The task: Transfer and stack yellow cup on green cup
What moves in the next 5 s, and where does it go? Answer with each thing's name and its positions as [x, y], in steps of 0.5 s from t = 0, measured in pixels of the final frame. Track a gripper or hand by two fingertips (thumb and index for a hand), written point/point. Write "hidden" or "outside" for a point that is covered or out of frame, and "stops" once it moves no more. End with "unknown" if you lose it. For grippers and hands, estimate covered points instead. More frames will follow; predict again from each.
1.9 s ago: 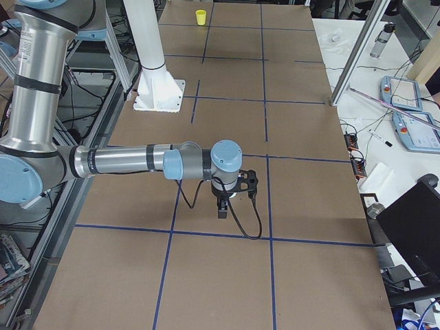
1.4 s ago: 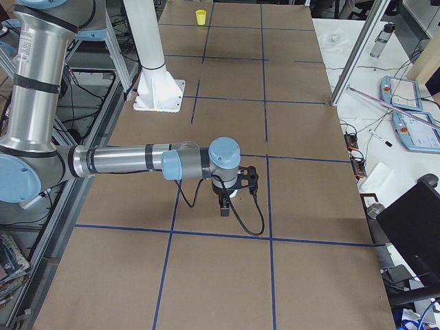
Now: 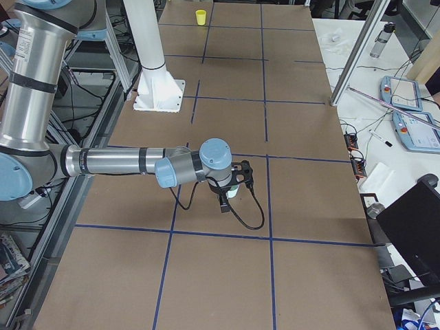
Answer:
robot's left gripper: outside [237, 6]/[238, 11] [233, 14]/[237, 22] [226, 24]/[235, 31] [220, 22]/[231, 28] [212, 18]/[223, 21] [207, 19]/[218, 19] [200, 21]/[210, 20] [195, 18]/[205, 17] [193, 18]/[203, 16] [192, 17]/[201, 15]

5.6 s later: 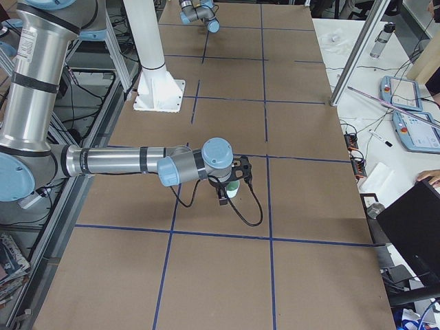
yellow cup: hidden [221, 12] [234, 12] [248, 17] [263, 22] [268, 36] hidden hidden hidden hidden hidden
robot's left gripper: [195, 11]/[202, 10] [208, 10]/[216, 12] [229, 11]/[236, 15] [245, 12]/[252, 17] [260, 21]/[266, 27] [272, 34]/[274, 41] [265, 53]/[263, 59] [253, 62]/[248, 68] [245, 66]/[238, 72] [240, 68]/[233, 74] [235, 71]/[227, 76]
robot's right gripper: [218, 177]/[222, 199] [222, 173]/[227, 195] [225, 166]/[231, 188] [232, 160]/[239, 181] [242, 145]/[251, 165] [253, 121]/[261, 140] [260, 97]/[265, 114] [255, 79]/[258, 96] [243, 70]/[244, 86] [233, 68]/[233, 84] [235, 66]/[235, 82]

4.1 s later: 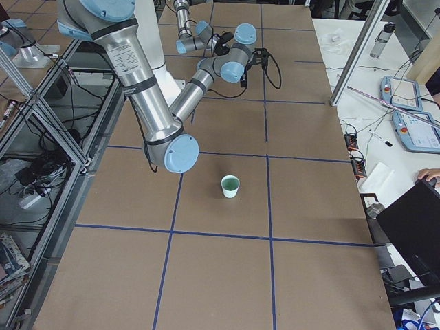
yellow cup: hidden hidden hidden hidden hidden hidden hidden hidden hidden [239, 93] [241, 127]
robot's left gripper: [244, 67]/[237, 72] [239, 69]/[231, 74] [234, 72]/[226, 77] [232, 73]/[224, 78] stops
robot's right gripper: [240, 69]/[241, 86] [233, 67]/[233, 83] [235, 66]/[235, 82] [233, 67]/[232, 83] [228, 66]/[228, 81] [225, 70]/[225, 80] [225, 74]/[225, 77] [225, 75]/[225, 76] [229, 77]/[228, 78] [245, 91]/[245, 91] [251, 126]/[251, 127]

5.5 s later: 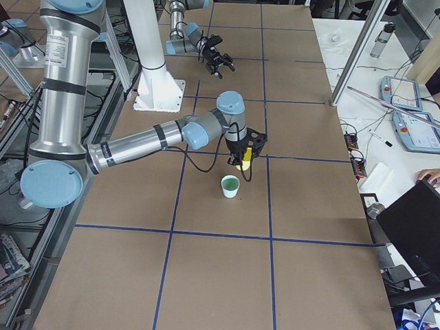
yellow cup: [243, 159] [239, 167] [235, 175] [234, 177] [234, 178] [231, 184] [231, 184] [231, 184] [231, 184] [231, 184] hidden
human hand: [428, 182]/[418, 179] [428, 182]/[418, 179] [428, 182]/[418, 179] [428, 181]/[418, 178] [427, 180]/[417, 178] [427, 181]/[417, 178] [428, 182]/[417, 179] [428, 182]/[418, 179] [429, 183]/[418, 179] [430, 183]/[418, 179] [434, 181]/[429, 176]
robot's left gripper: [233, 70]/[221, 77] [233, 70]/[222, 77] [233, 70]/[222, 77] [233, 70]/[222, 77] [233, 70]/[222, 77] [233, 70]/[222, 77] [245, 66]/[235, 74] [260, 63]/[252, 71] [267, 54]/[260, 62] [267, 33]/[264, 39] [266, 11]/[261, 17]
robot's right gripper: [241, 164]/[240, 164] [233, 177]/[232, 178] [231, 179]/[231, 180] [229, 179]/[229, 180] [229, 182]/[228, 182] [230, 180]/[226, 187] [235, 172]/[225, 188] [235, 170]/[227, 188] [236, 171]/[233, 190] [236, 177]/[236, 197] [232, 187]/[233, 209]

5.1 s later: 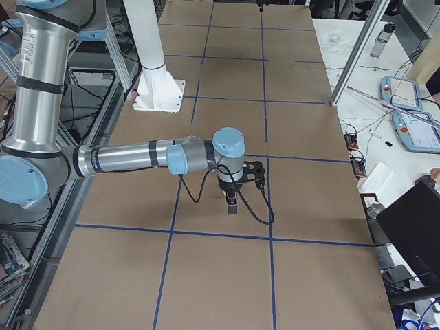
robot's left gripper: [265, 5]/[260, 10] outside outside outside outside outside outside stops
robot's right gripper: [230, 189]/[232, 211] [227, 193]/[229, 216] [224, 196]/[224, 219] [223, 200]/[222, 224] [221, 197]/[222, 221] [216, 199]/[217, 222] stops

